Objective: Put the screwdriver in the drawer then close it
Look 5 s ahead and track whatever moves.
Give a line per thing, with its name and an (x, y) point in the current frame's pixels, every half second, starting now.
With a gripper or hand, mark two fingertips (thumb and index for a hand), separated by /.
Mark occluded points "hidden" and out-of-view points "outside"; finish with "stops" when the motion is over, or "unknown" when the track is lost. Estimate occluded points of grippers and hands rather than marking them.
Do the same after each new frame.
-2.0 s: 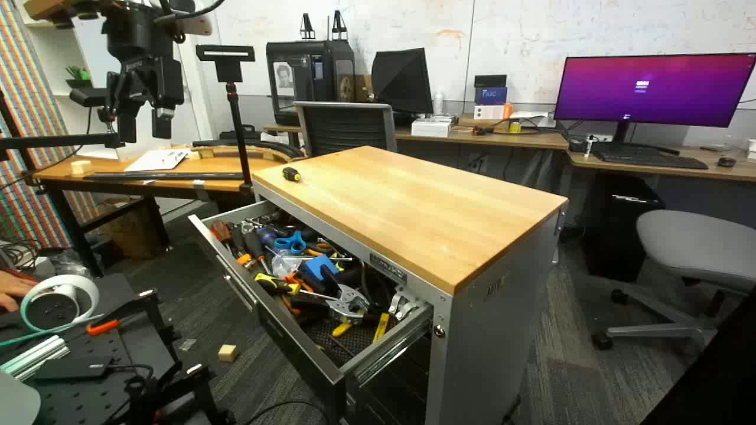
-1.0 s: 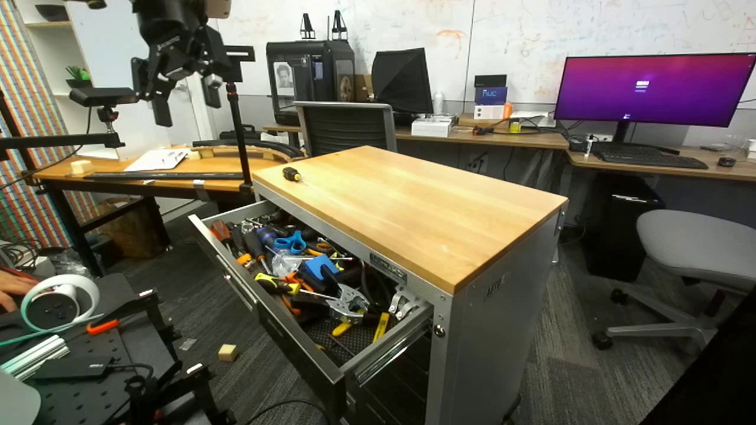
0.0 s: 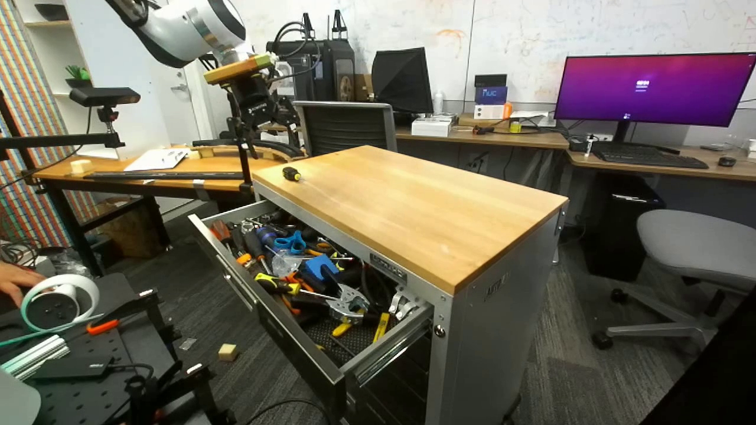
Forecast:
black and yellow screwdriver: (293, 176) (293, 176) (293, 176) (293, 176) (291, 175) (283, 185) (261, 214) (255, 229) stops
human hand: (20, 305)/(46, 284) (21, 305)/(47, 284) (20, 304)/(46, 284) (21, 304)/(46, 284) (21, 304)/(45, 284) (19, 307)/(41, 286) (19, 306)/(41, 286) (17, 307)/(39, 287) (10, 311)/(33, 293) stops
gripper: (295, 142)/(259, 158) (297, 155)/(265, 172) (302, 164)/(270, 175) (311, 173)/(280, 177) (300, 178)/(287, 179) (295, 187)/(282, 188) (273, 212)/(253, 213) (253, 223)/(207, 224) (200, 254)/(164, 255) (186, 240)/(181, 241) (162, 232)/(161, 232)

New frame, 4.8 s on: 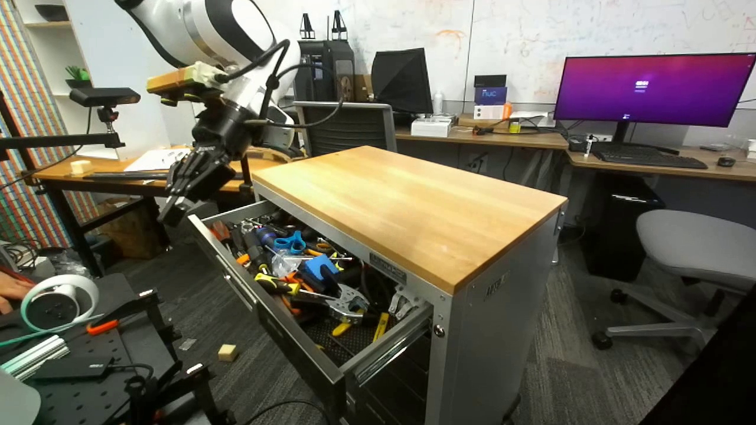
black tool cabinet drawer: (307, 289) (307, 289) (307, 289) (307, 289) (307, 289) (307, 289) (307, 289) (307, 289) (313, 288) (318, 287) (325, 284)
human hand: (9, 312)/(33, 294) (8, 309)/(30, 297) (6, 307)/(28, 300) (6, 307)/(27, 300) (5, 311)/(27, 298) (5, 311)/(29, 296) (16, 308)/(32, 290) (18, 306)/(34, 288) (19, 302)/(36, 286) stops
gripper: (170, 226)/(170, 226) (169, 249)/(169, 249) (209, 261)/(209, 260) (201, 273)/(201, 273) (226, 279)/(225, 279) (222, 272)/(222, 271) (212, 275)/(212, 275) (214, 275)/(213, 275) (216, 280)/(205, 276) (225, 277)/(202, 266) (229, 264)/(222, 260)

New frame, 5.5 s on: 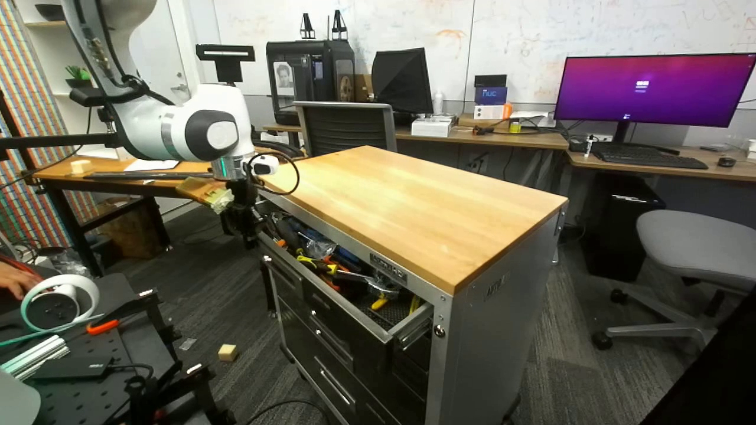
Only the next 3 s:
black tool cabinet drawer: (333, 280) (343, 272) (346, 267) stops
gripper: (251, 248)/(250, 248) (279, 243)/(277, 242) (293, 238)/(291, 237) (261, 262)/(250, 260) (224, 262)/(199, 257) (191, 218)/(165, 211) (220, 139)/(197, 131)

